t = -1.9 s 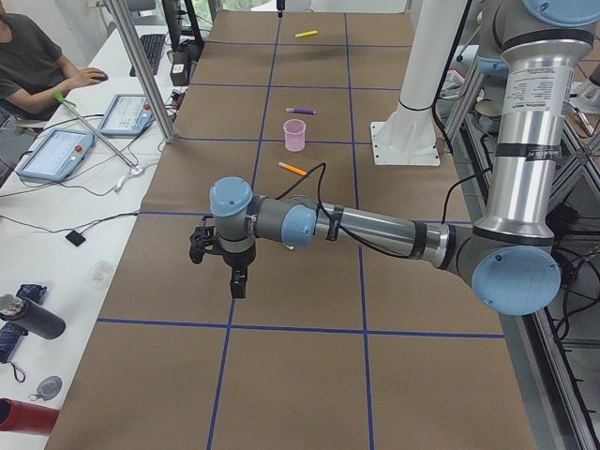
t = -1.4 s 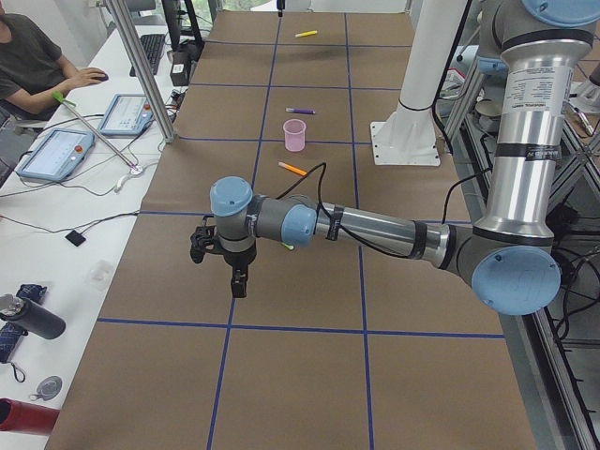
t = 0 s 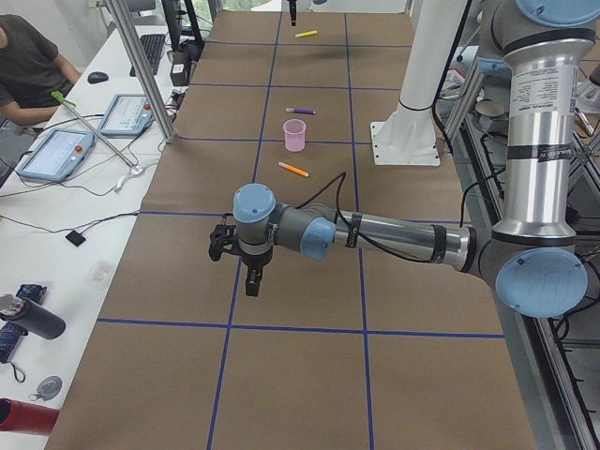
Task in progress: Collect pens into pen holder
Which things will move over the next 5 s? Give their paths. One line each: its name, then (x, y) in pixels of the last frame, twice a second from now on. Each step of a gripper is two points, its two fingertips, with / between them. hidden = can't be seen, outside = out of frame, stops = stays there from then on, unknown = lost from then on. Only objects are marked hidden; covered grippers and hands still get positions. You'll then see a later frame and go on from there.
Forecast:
robot's left gripper: (255, 292)/(261, 263) (256, 289)/(263, 260) (257, 288)/(264, 260) (256, 286)/(264, 258) (263, 285)/(269, 256) stops
robot's right gripper: (294, 28)/(293, 19) (303, 33)/(299, 24) (305, 37)/(300, 30) (308, 38)/(305, 32) stops

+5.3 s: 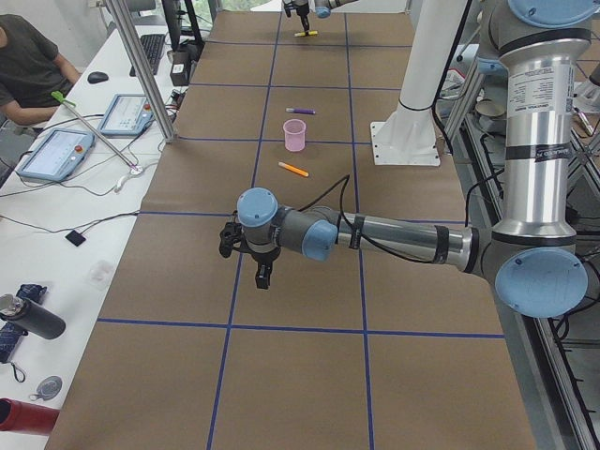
yellow pen: (306, 34) (294, 33) (282, 32) (273, 39) (272, 62) (281, 78) (290, 94) (291, 103) (292, 109) stops
robot's left gripper: (266, 284)/(272, 255) (266, 283)/(272, 254) (265, 279)/(272, 250) (265, 274)/(272, 245) (265, 267)/(273, 238) stops
robot's right gripper: (307, 38)/(307, 36) (302, 36)/(302, 35) (288, 30)/(288, 29) (271, 43)/(272, 42) (271, 68)/(272, 67) (279, 84)/(279, 84) (290, 99)/(291, 98) (290, 109)/(291, 109) (294, 115)/(294, 114) stops

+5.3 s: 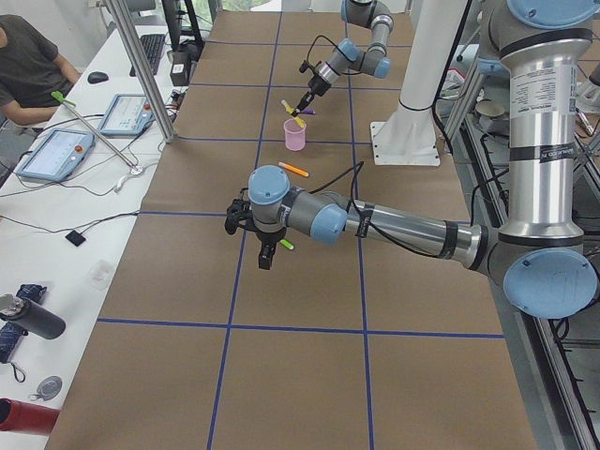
yellow pen: (293, 114) (293, 120) (293, 126) (293, 132) stops
robot's left gripper: (267, 265)/(276, 236) (268, 265)/(276, 237) (265, 248)/(272, 221) (270, 225)/(281, 202) (270, 230)/(285, 215) (265, 231)/(278, 220) (265, 236)/(278, 226) (266, 239)/(277, 229) (267, 241)/(277, 232) stops
robot's right gripper: (293, 118)/(293, 117) (292, 119)/(294, 116) (286, 107)/(289, 103) (278, 83)/(282, 79) (282, 63)/(285, 57) (288, 60)/(289, 53) stops

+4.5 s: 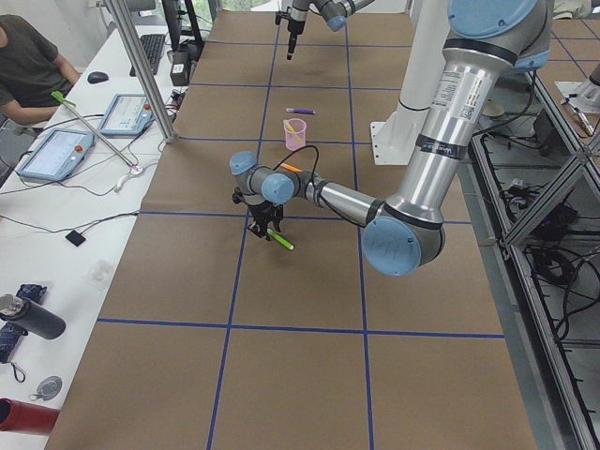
green pen: (278, 237) (278, 237) (277, 227) (274, 215) (272, 196) (270, 148) (271, 124) (272, 106) (280, 110) (287, 116) (292, 126)
robot's left gripper: (269, 241)/(278, 232) (271, 240)/(279, 233) (273, 240)/(278, 236) (273, 232)/(276, 229) (267, 196)/(270, 194) (265, 147)/(267, 144) (267, 114)/(269, 111) (270, 107)/(271, 104) (278, 110)/(280, 107) (283, 116)/(285, 113) (284, 119)/(287, 112)

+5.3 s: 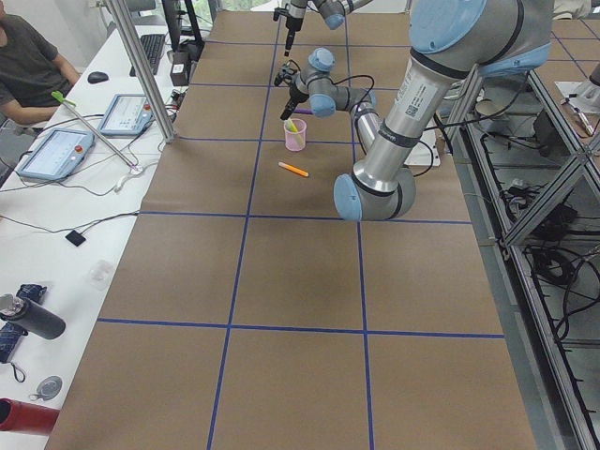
purple pen: (301, 111) hidden hidden hidden hidden hidden hidden hidden hidden hidden (282, 91)
robot's left gripper: (282, 119)/(290, 105) (271, 133)/(279, 117) (258, 162)/(268, 145) (257, 167)/(268, 149) stops
robot's right gripper: (286, 58)/(288, 51) (280, 64)/(284, 58) (283, 86)/(289, 81) (291, 102)/(297, 93) (295, 108)/(299, 100) (292, 114)/(295, 106) (294, 115)/(296, 109) (295, 116)/(297, 111) (296, 114)/(297, 113) (287, 105)/(288, 103) (277, 93)/(279, 92)

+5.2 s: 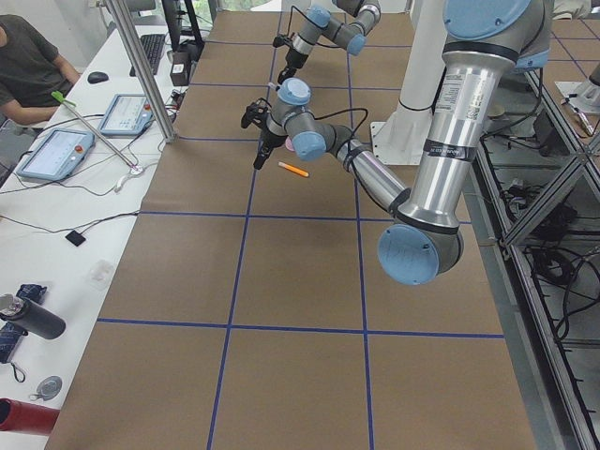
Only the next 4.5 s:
robot's left gripper: (256, 169)/(267, 151) (256, 172)/(267, 155) (256, 173)/(267, 155) (256, 173)/(267, 155) (256, 174)/(266, 156) (260, 175)/(269, 157) (279, 169)/(286, 153) (284, 171)/(292, 159) (283, 172)/(291, 161) (286, 173)/(293, 164)
robot's right gripper: (278, 94)/(279, 93) (284, 100)/(285, 99) (282, 105)/(283, 104) (285, 111)/(286, 110) (286, 113)/(289, 109) (286, 99)/(292, 91) (284, 80)/(288, 70) (285, 61)/(288, 51) (287, 54)/(289, 44) (287, 54)/(289, 44)

